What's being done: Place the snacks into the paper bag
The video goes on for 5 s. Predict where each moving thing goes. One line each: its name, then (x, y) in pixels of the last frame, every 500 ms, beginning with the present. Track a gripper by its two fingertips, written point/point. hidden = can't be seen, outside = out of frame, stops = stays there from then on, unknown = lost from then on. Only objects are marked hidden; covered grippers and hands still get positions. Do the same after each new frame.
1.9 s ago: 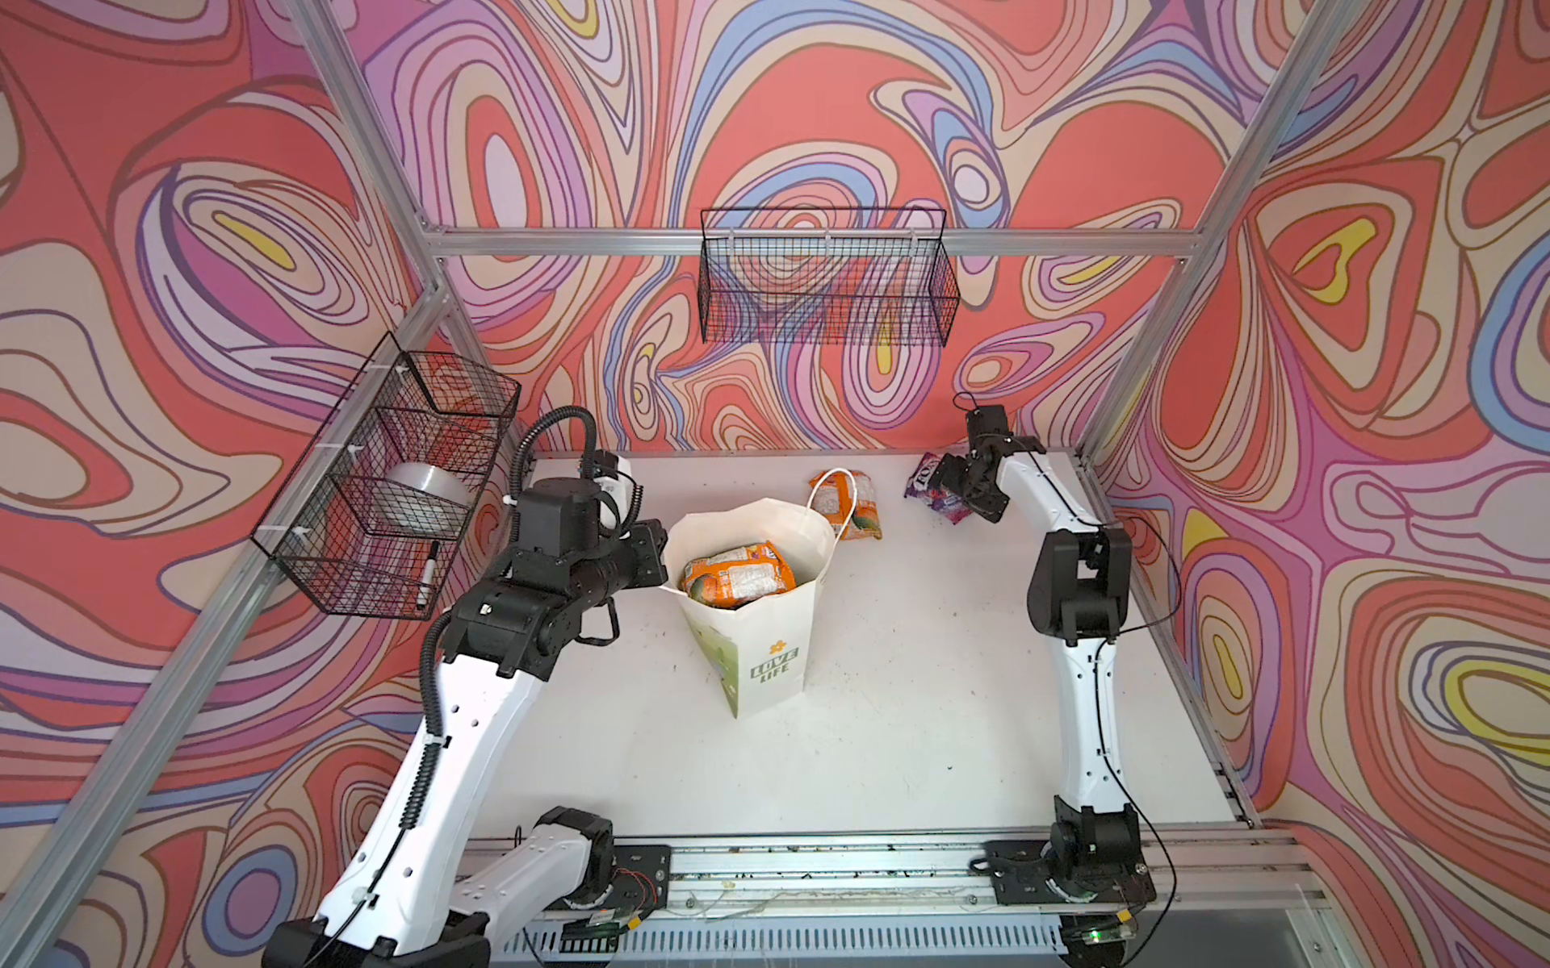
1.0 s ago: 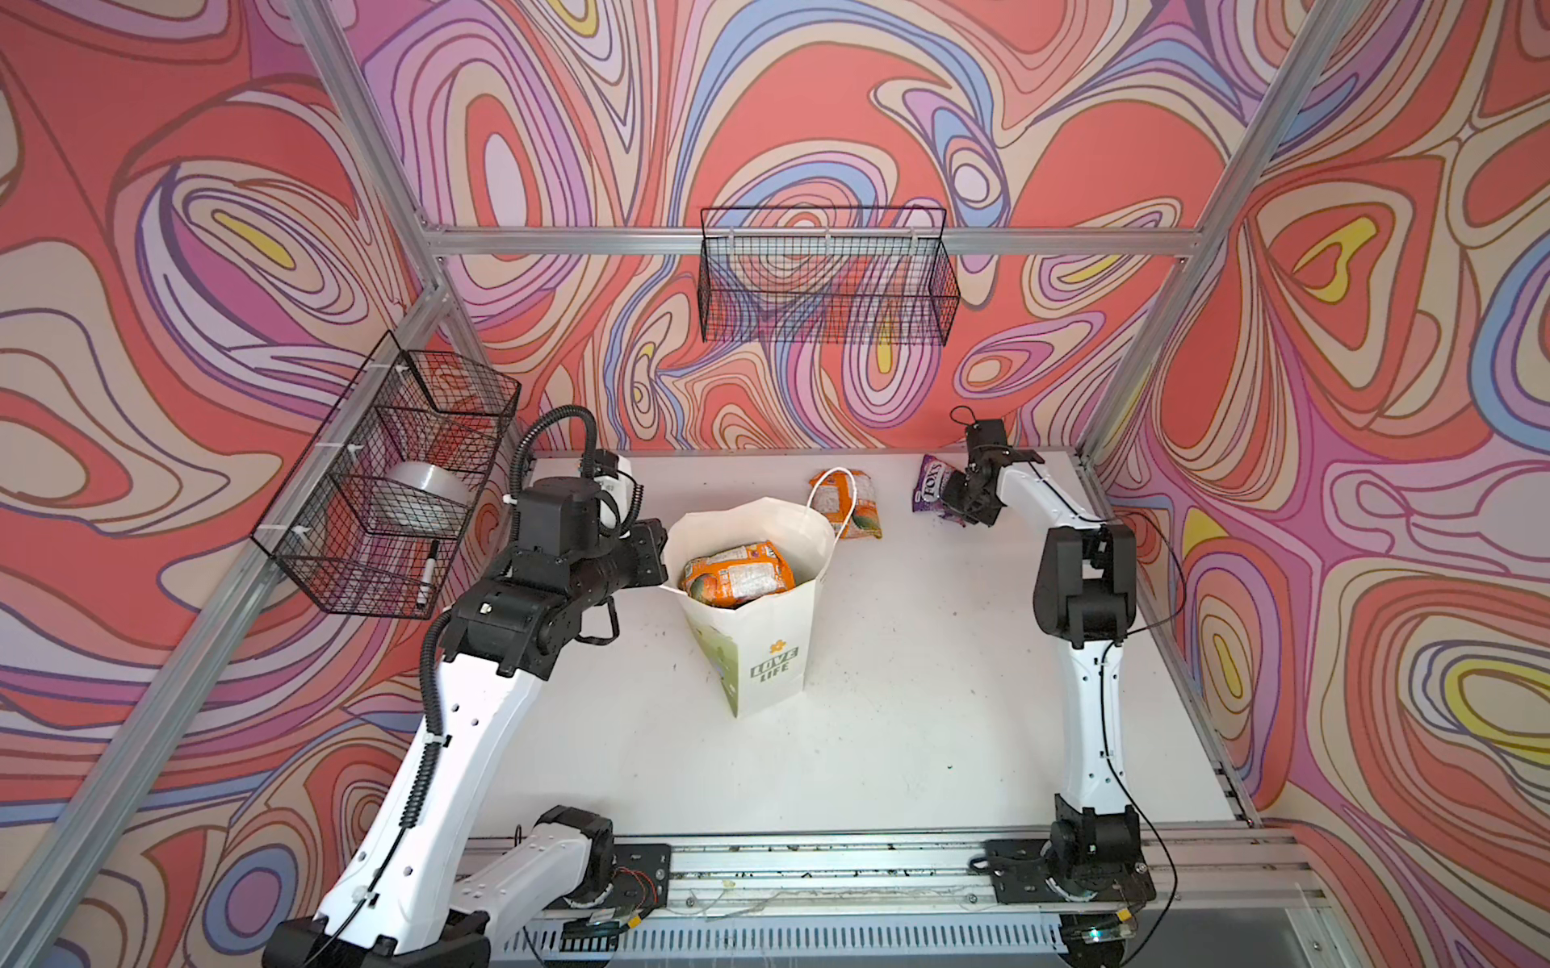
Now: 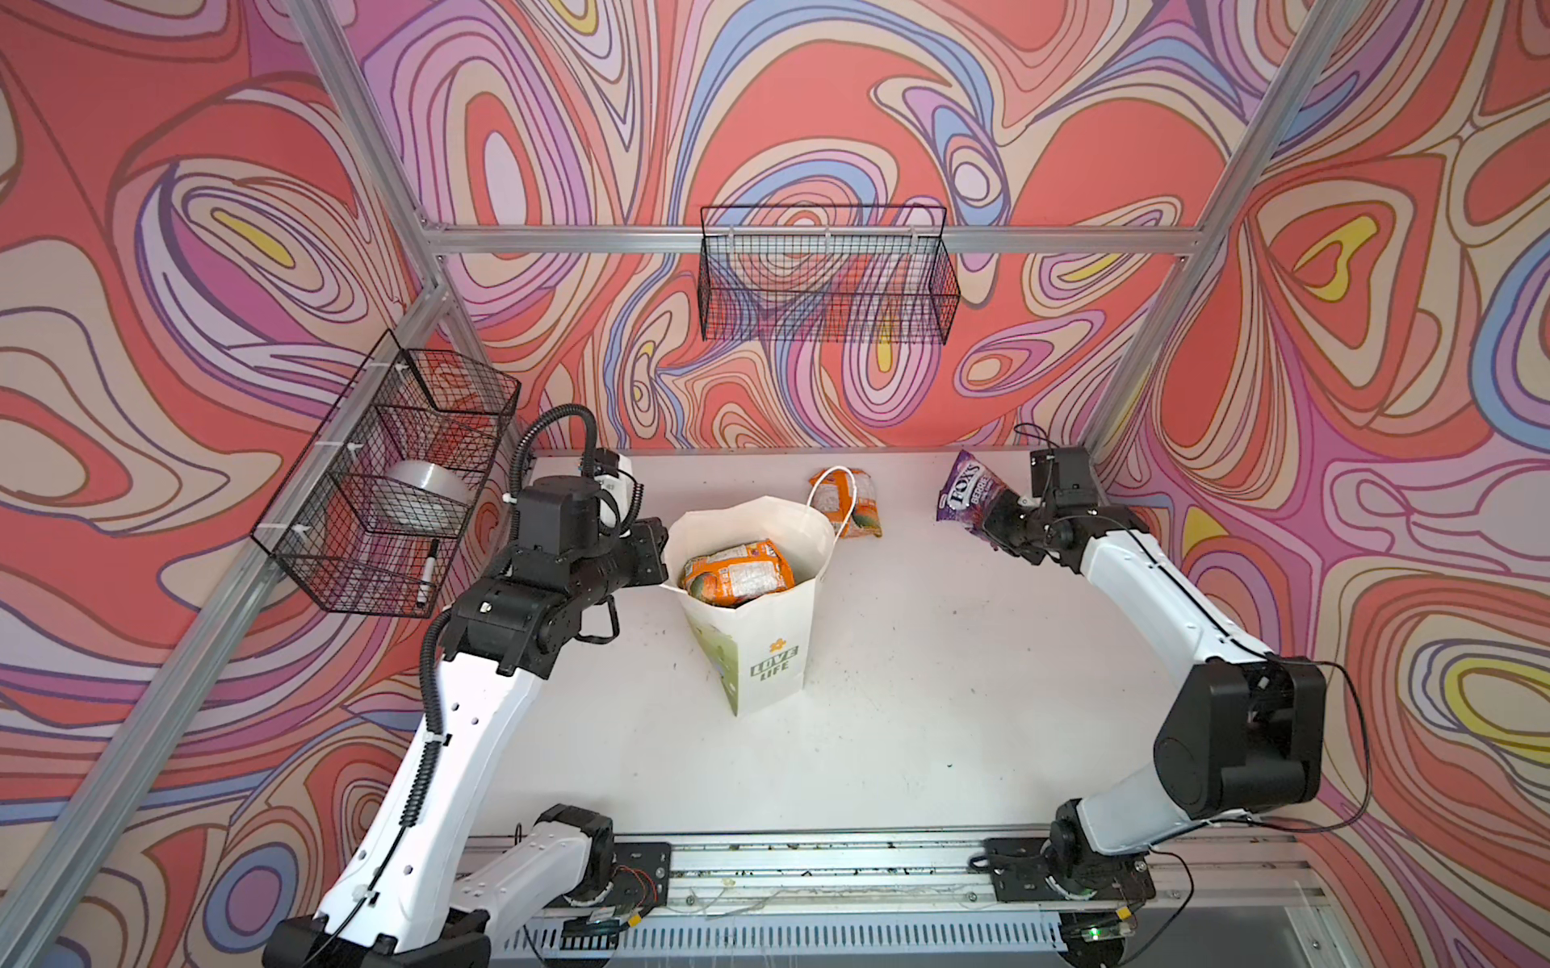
purple snack packet: (974, 494) (925, 433) (764, 485) (734, 552) (736, 564) (739, 571) (744, 571) stops
robot's right gripper: (983, 525)/(987, 528) (938, 473)/(942, 474) (779, 522)/(784, 521) (768, 563)/(772, 562) (773, 574)/(782, 571) (756, 562)/(809, 542) (744, 537)/(768, 527) (759, 565)/(776, 557) (757, 572)/(798, 562) (719, 532)/(777, 521) (872, 422)/(934, 428)

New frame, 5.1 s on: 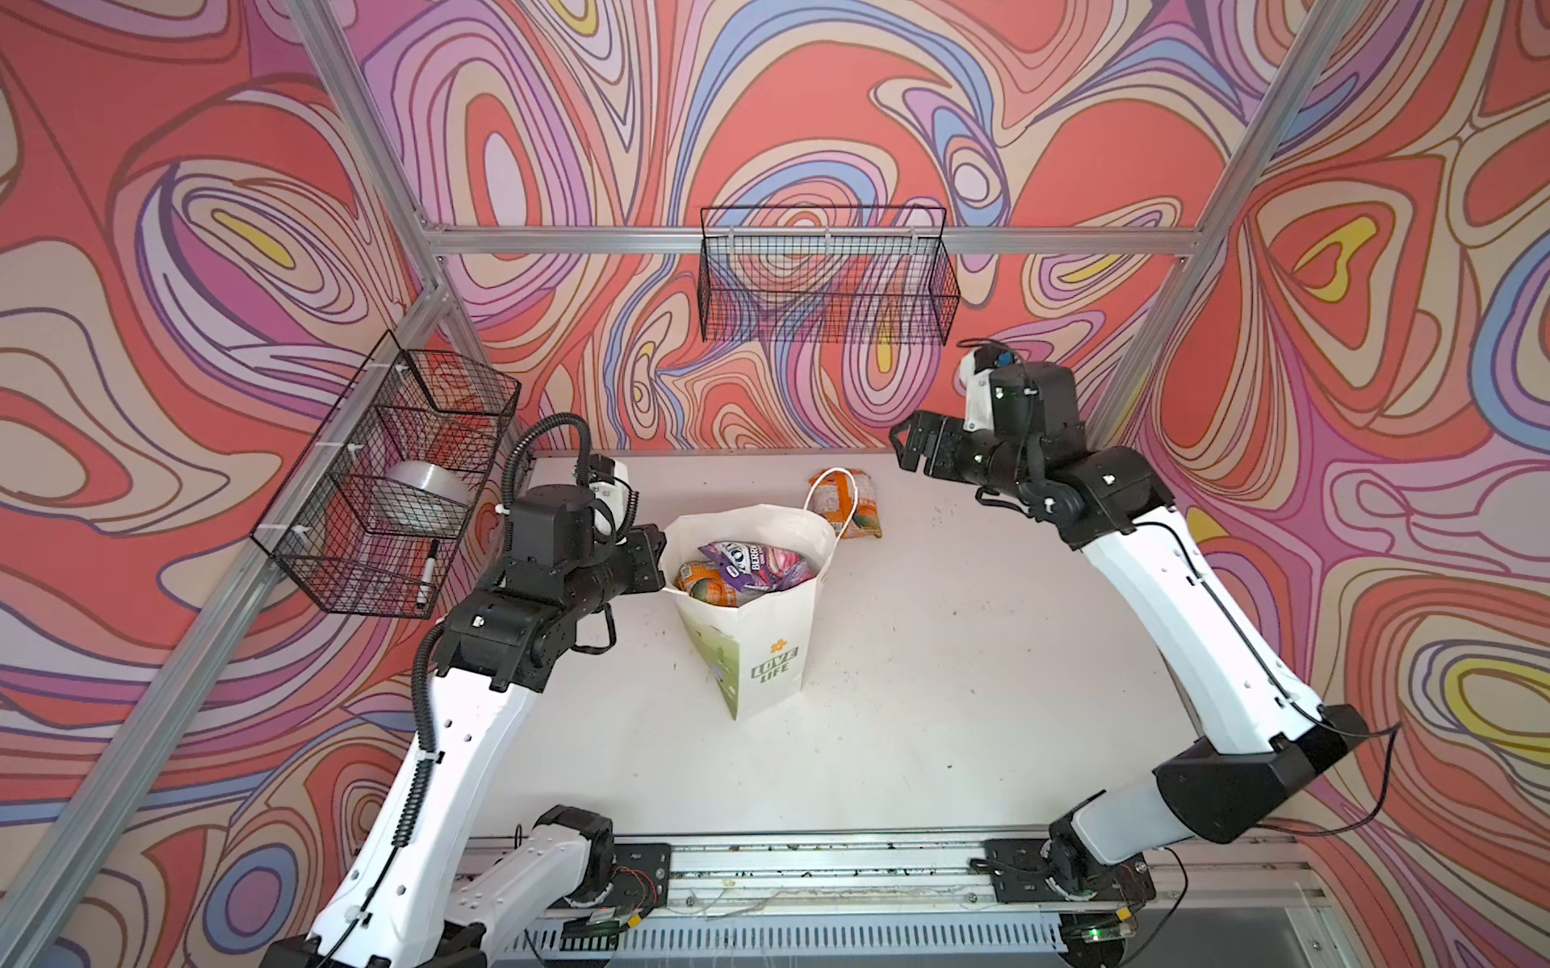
orange snack packet: (845, 506) (845, 506) (845, 506) (845, 507) (845, 508) (857, 524) (878, 546) (879, 512) (817, 459) (741, 470) (704, 522)
robot's left gripper: (662, 538)/(662, 538) (660, 538)/(660, 538) (644, 541)/(644, 541) (628, 538)/(628, 538) (632, 538)/(632, 538) (641, 535)/(641, 535) (646, 534)/(646, 534) (651, 532)/(651, 532) stops
robot's right gripper: (892, 433)/(951, 445) (886, 502)/(933, 521) (857, 493)/(899, 511) (843, 498)/(883, 515) (841, 513)/(871, 523) (861, 539)/(866, 541) (894, 557)/(899, 559) (895, 518)/(900, 521) (846, 461)/(852, 462) (748, 486)/(755, 485) (720, 541)/(726, 539)

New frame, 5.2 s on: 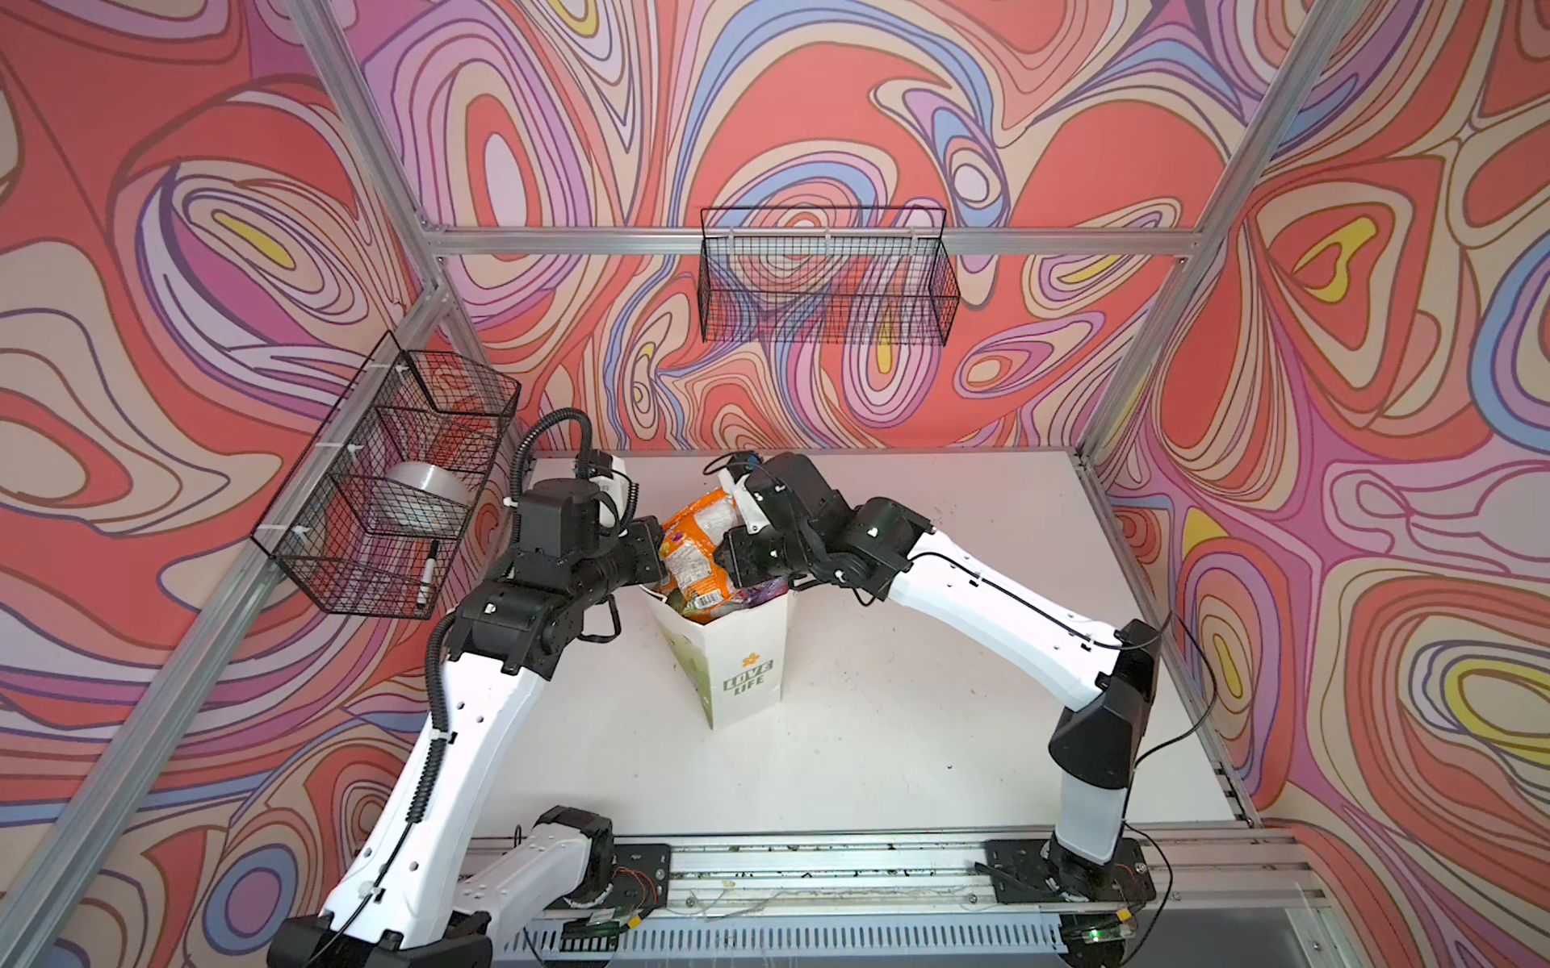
purple snack packet: (736, 578) (736, 581) (736, 581) (736, 581) (736, 581) (735, 581) (734, 581) (734, 578) (734, 578) (743, 572) (779, 551)
orange snack packet: (702, 549) (705, 564) (704, 572) (703, 579) (702, 586) (699, 592) (700, 594) (702, 590) (703, 590) (717, 582) (754, 557)
white paper bag: (727, 615) (727, 615) (727, 615) (727, 615) (727, 615) (727, 615) (727, 615) (727, 615) (727, 614) (738, 606) (772, 584)
robot's left gripper: (661, 532)/(661, 532) (661, 532)/(661, 532) (660, 532)/(660, 531) (660, 532)/(660, 532) (658, 531)/(659, 531) (658, 531)/(659, 531) (657, 531)/(658, 531) (657, 531)/(658, 531) (657, 531)/(658, 531) (681, 510)/(681, 510) (746, 449)/(746, 449)
robot's right gripper: (718, 555)/(724, 554) (722, 571)/(729, 569) (708, 577)/(744, 566) (720, 545)/(738, 539) (713, 565)/(724, 561) (716, 587)/(739, 580) (699, 580)/(749, 566) (762, 471)/(829, 455) (784, 501)/(834, 497) (799, 487)/(799, 487) (860, 441)/(860, 441)

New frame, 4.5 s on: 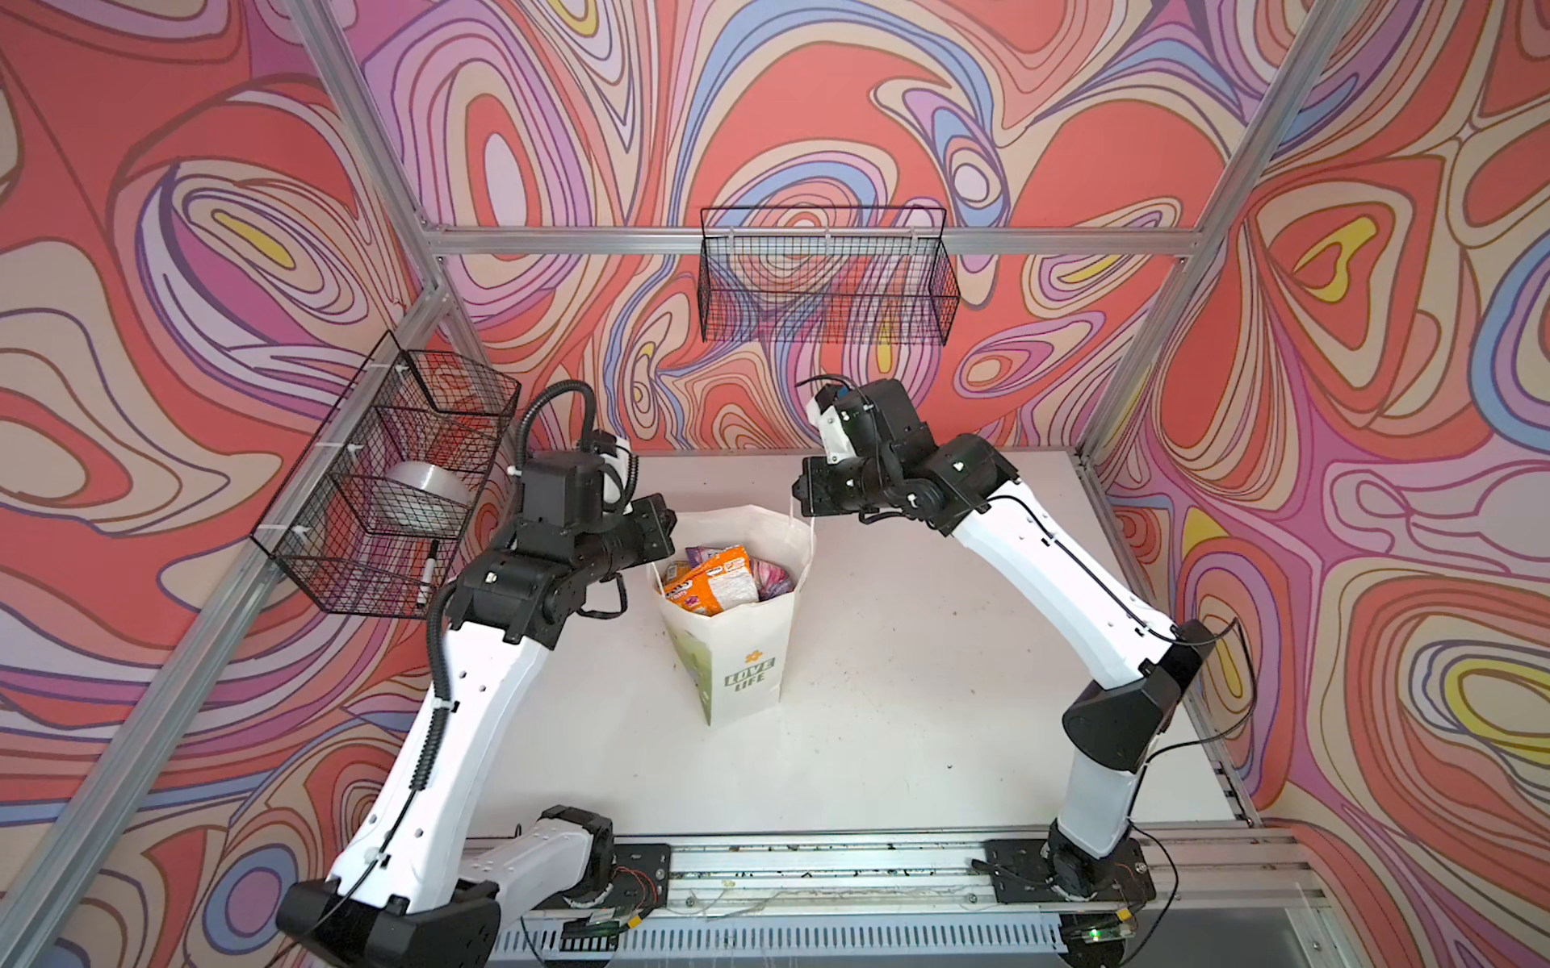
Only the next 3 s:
purple snack packet: (741, 574) (776, 552) (812, 531) (833, 518) stops
orange snack packet: (714, 583) (752, 559) (789, 535) (811, 520) stops
white paper bag: (736, 607) (770, 585) (803, 563) (823, 549) stops
robot's left gripper: (675, 516)/(675, 516) (745, 448)/(745, 448) (750, 468)/(758, 466) (695, 440)/(758, 425) (571, 590)/(642, 575) (547, 630)/(607, 609) (574, 589)/(634, 579)
robot's right gripper: (796, 488)/(796, 488) (857, 441)/(857, 441) (870, 465)/(872, 465) (888, 429)/(946, 447) (994, 517)/(1063, 534) (996, 565)/(1054, 579) (991, 558)/(1047, 568)

